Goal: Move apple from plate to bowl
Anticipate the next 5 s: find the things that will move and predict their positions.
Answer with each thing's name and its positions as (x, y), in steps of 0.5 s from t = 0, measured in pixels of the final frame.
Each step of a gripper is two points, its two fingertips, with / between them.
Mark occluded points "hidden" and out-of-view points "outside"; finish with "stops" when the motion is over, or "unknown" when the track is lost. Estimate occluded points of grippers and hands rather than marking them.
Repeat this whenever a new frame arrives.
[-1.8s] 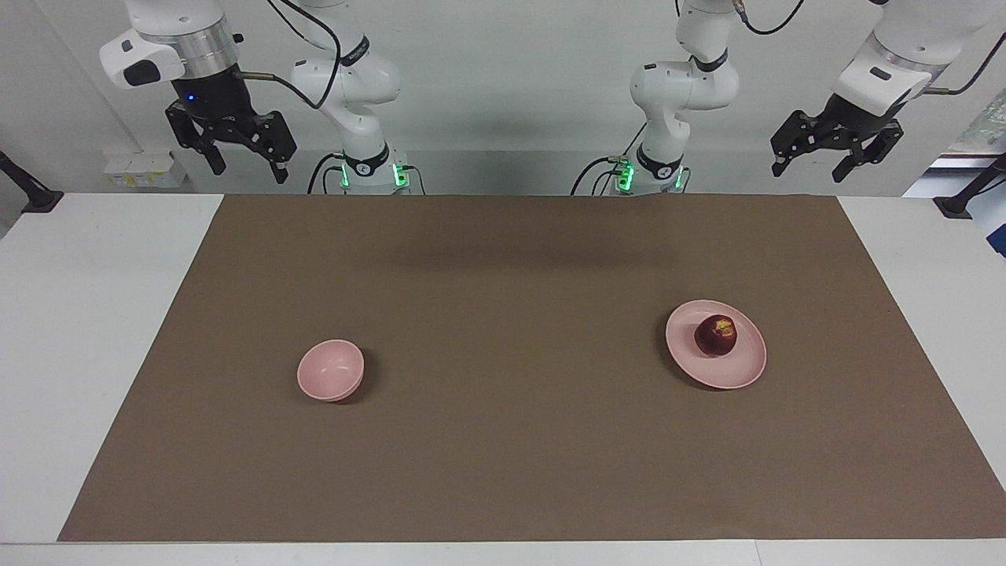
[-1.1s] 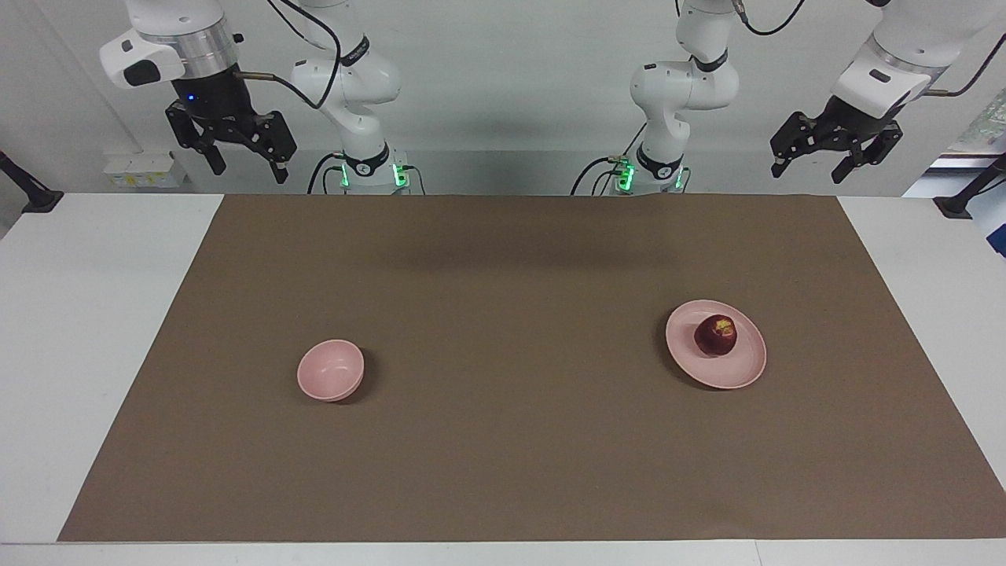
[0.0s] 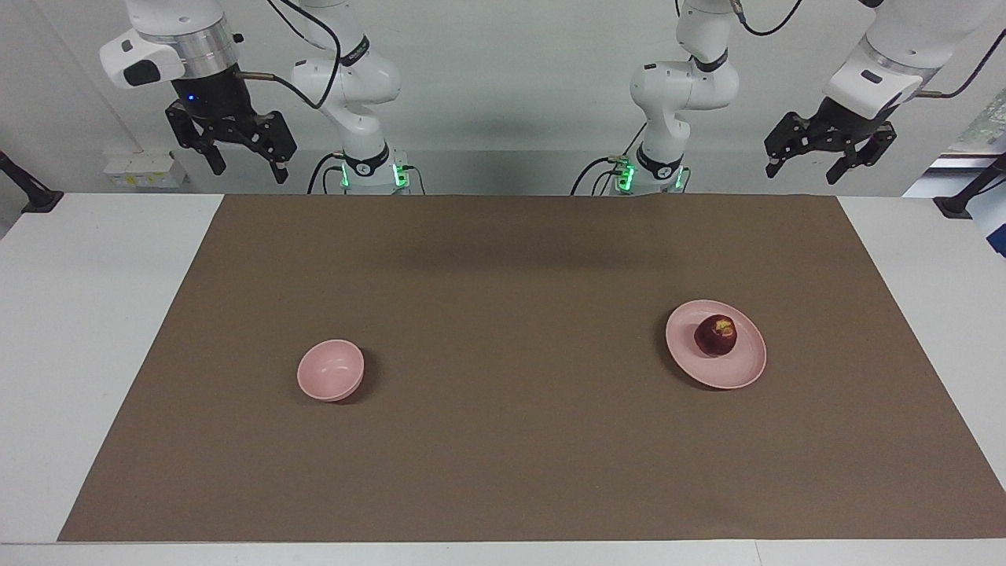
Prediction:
red apple: (717, 335) (717, 335) (717, 335) (717, 335) (717, 335) (715, 336) (715, 336) (710, 330) (701, 324) (667, 306) (635, 286)
robot's left gripper: (772, 173)/(829, 178) (767, 191)/(823, 197) (750, 244)/(804, 249) (729, 291)/(778, 295) (700, 327)/(745, 331) (694, 335)/(737, 337) (698, 337)/(732, 339) (702, 335)/(737, 335) (677, 321)/(707, 321) (652, 301)/(678, 299) (628, 291)/(653, 288)
robot's right gripper: (219, 170)/(278, 179) (219, 170)/(278, 179) (219, 170)/(278, 179) (219, 170)/(278, 179) (219, 170)/(278, 179) (209, 170)/(267, 179) (211, 168)/(268, 178) (207, 168)/(265, 178) (204, 168)/(261, 178) (239, 179)/(292, 181) (298, 180)/(343, 165)

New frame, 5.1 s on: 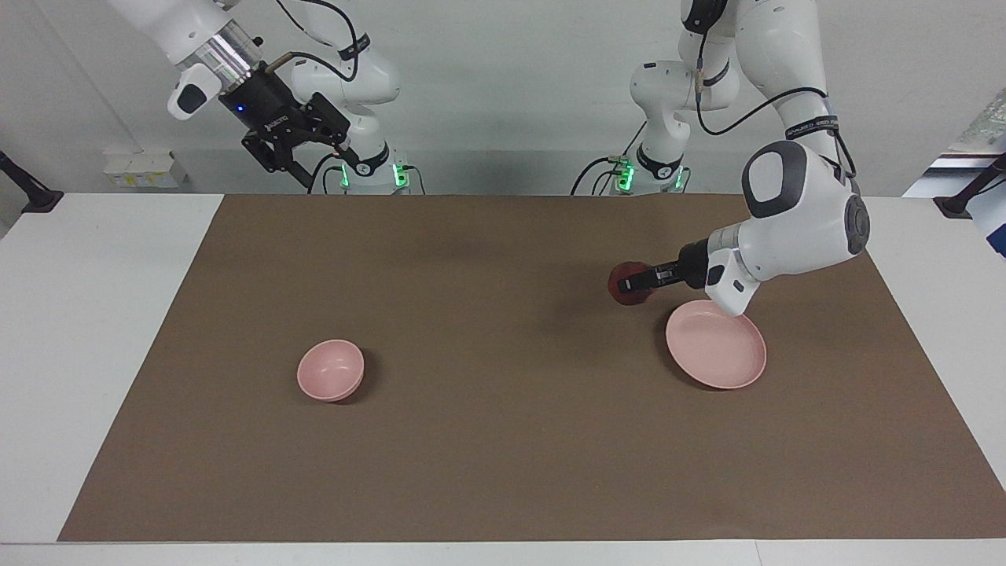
red apple: (630, 283) (591, 253) (555, 229) (477, 188) (439, 169) (430, 165) (426, 162) (423, 158) (419, 163) (399, 188) (363, 235)
robot's left gripper: (621, 289)/(645, 283) (585, 263)/(602, 247) (531, 226)/(548, 205) (462, 199)/(479, 172) (428, 185)/(445, 156) (419, 181)/(437, 153) (415, 175)/(434, 147) (414, 173)/(433, 146) (413, 175)/(436, 142) (426, 193)/(450, 161) (454, 220)/(484, 200)
robot's right gripper: (307, 182)/(350, 164) (336, 182)/(374, 155) (374, 184)/(401, 145) (407, 183)/(421, 137) (419, 189)/(426, 144) (423, 188)/(430, 143) (428, 185)/(436, 140) (427, 183)/(434, 142) (424, 185)/(431, 147) (403, 210)/(413, 177) (362, 253)/(385, 234)

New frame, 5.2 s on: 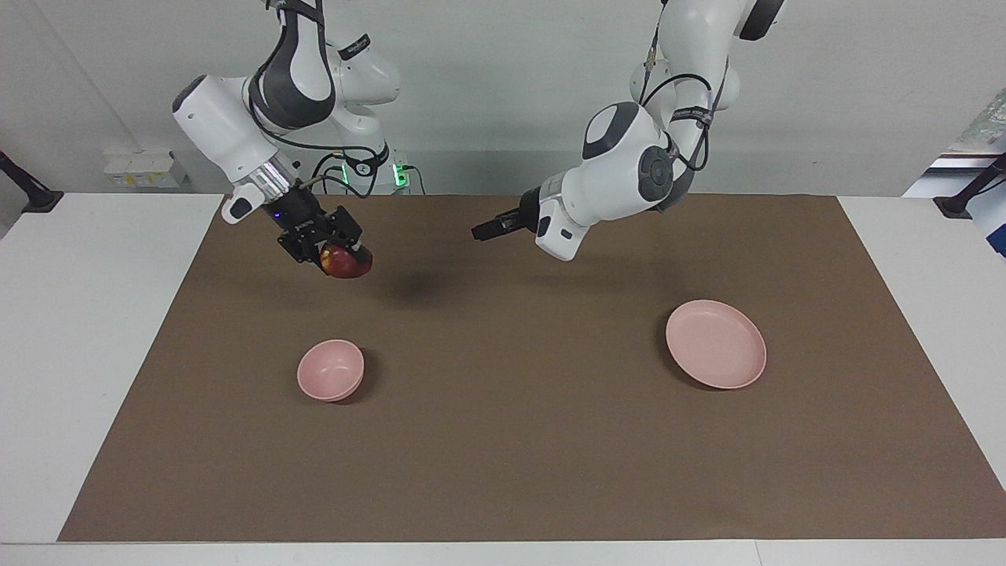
red apple: (346, 258) (317, 296) (307, 321) (323, 346) (321, 365) stops
robot's left gripper: (474, 235)/(507, 221) (538, 270)/(573, 261) (602, 297)/(644, 294) (660, 309)/(706, 317) (688, 312)/(737, 323) (713, 309)/(764, 316) (732, 272)/(784, 277) (756, 200)/(812, 203) (757, 194)/(812, 197) (755, 190)/(809, 194) (763, 191)/(817, 193)
robot's right gripper: (333, 271)/(363, 260) (295, 306)/(336, 305) (288, 350)/(332, 349) (301, 368)/(344, 365) (295, 376)/(338, 372) (296, 376)/(343, 373) (300, 360)/(350, 362) (269, 289)/(321, 294) (220, 213)/(276, 222) (212, 157)/(269, 166) (222, 158)/(281, 163)

